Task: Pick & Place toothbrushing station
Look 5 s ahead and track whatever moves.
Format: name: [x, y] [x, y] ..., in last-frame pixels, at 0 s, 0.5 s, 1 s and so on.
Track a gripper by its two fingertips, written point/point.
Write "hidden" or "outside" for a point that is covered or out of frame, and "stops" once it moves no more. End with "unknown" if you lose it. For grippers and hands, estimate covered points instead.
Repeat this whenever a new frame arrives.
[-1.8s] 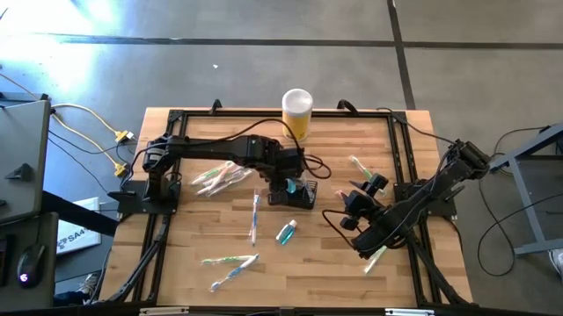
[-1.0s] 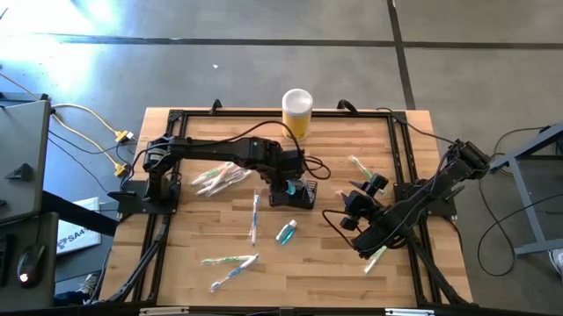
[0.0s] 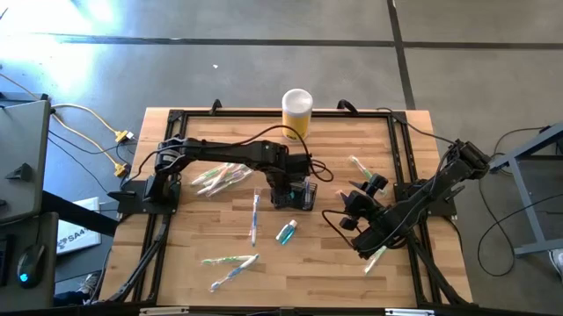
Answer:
robot's left gripper: [284, 186]/[285, 191] [284, 188]/[285, 193] [286, 187]/[287, 192] [285, 188]/[287, 193] [285, 188]/[287, 194] [291, 184]/[292, 190] [273, 180]/[274, 187] [258, 177]/[259, 184] [223, 177]/[225, 184] [224, 161]/[228, 165] [226, 158]/[230, 162]

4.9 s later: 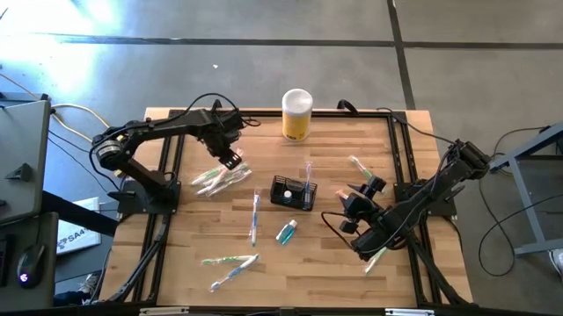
wrapped green toothbrush: [214, 173] [214, 173] [214, 173] [214, 173] [214, 173] [216, 168] [240, 161] [262, 173] [274, 172] [277, 174] [279, 176]
robot's left gripper: [224, 158]/[228, 162] [226, 159]/[230, 163] [226, 161]/[230, 165] [225, 162]/[229, 166] [226, 164]/[227, 164] [230, 158]/[230, 158] [257, 151]/[257, 151] [263, 166]/[263, 166] [273, 165]/[273, 165] [277, 164]/[277, 164] [282, 169]/[282, 169]
robot's right gripper: [340, 195]/[347, 184] [339, 189]/[346, 179] [339, 189]/[346, 179] [339, 189]/[346, 179] [339, 189]/[346, 179] [339, 190]/[346, 180] [339, 190]/[346, 180] [336, 186]/[343, 176] stops

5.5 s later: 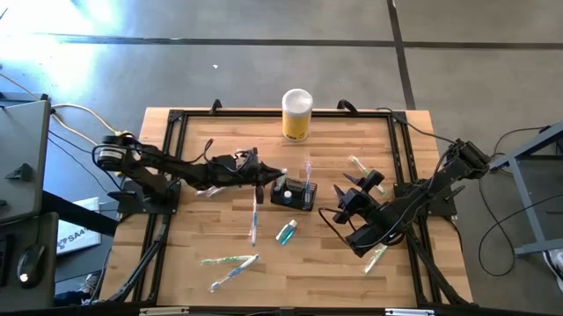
robot's left gripper: [284, 173]/[284, 173] [284, 174]/[284, 174] [283, 170]/[283, 172] [283, 167]/[284, 171] [283, 168]/[283, 172] [262, 177]/[262, 182] [239, 163]/[241, 167] [232, 154]/[234, 156] [236, 151]/[238, 154] [233, 150]/[239, 156] [229, 153]/[236, 158]

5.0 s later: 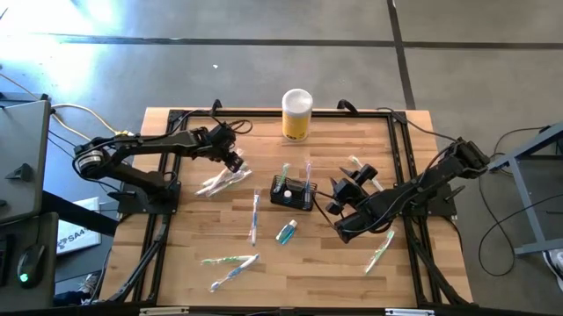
wrapped peach toothbrush: [223, 172] [223, 172] [224, 171] [223, 170] [221, 164] [225, 159] [239, 167] [254, 172] [270, 169] [280, 167] [282, 172]
robot's left gripper: [229, 153]/[236, 158] [229, 158]/[237, 164] [227, 160]/[234, 166] [230, 163]/[230, 163] [231, 154]/[231, 154] [238, 148]/[238, 148] [251, 164]/[251, 164] [260, 174]/[260, 174] [280, 161]/[280, 161] [287, 163]/[287, 163] [287, 168]/[287, 168]
robot's right gripper: [331, 177]/[339, 168] [331, 176]/[339, 168] [331, 178]/[339, 169] [331, 179]/[339, 170] [332, 185]/[339, 175] [332, 186]/[339, 176] [338, 195]/[345, 185] [337, 188]/[346, 178] stops

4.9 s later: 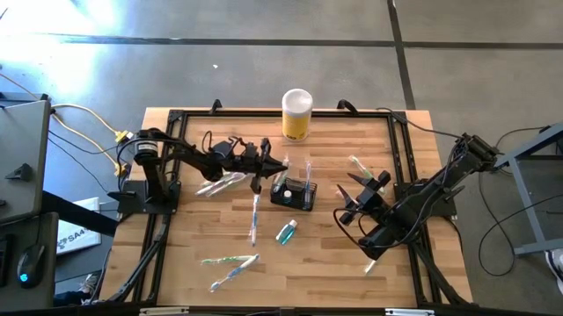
robot's left gripper: [288, 167]/[288, 167] [287, 169]/[287, 169] [290, 172]/[290, 173] [290, 175]/[290, 175] [291, 175]/[290, 178] [291, 173]/[289, 180] [290, 175]/[287, 183] [290, 174]/[287, 182] [289, 171]/[287, 180] [276, 160]/[276, 169] [241, 163]/[243, 171]

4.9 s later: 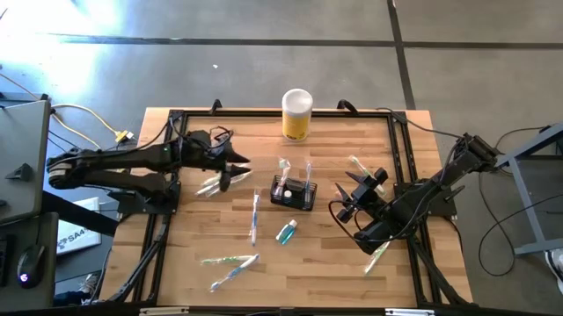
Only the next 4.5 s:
wrapped lime toothbrush: [220, 183] [220, 183] [220, 183] [219, 183] [218, 183] [221, 180] [228, 173] [243, 178] [253, 169] [270, 163]
wrapped pale green toothbrush: [224, 176] [224, 176] [224, 176] [224, 176] [224, 176] [228, 181] [237, 195] stops
wrapped pink toothbrush: [229, 183] [229, 183] [229, 183] [229, 183] [229, 183] [228, 187] [225, 197] stops
robot's left gripper: [249, 161]/[250, 169] [227, 162]/[231, 168] [241, 158]/[246, 164] [241, 161]/[245, 167] [239, 164]/[243, 170] [240, 164]/[240, 165] [246, 157]/[246, 157] [247, 168]/[247, 168] [248, 158]/[248, 158] [267, 152]/[267, 152]

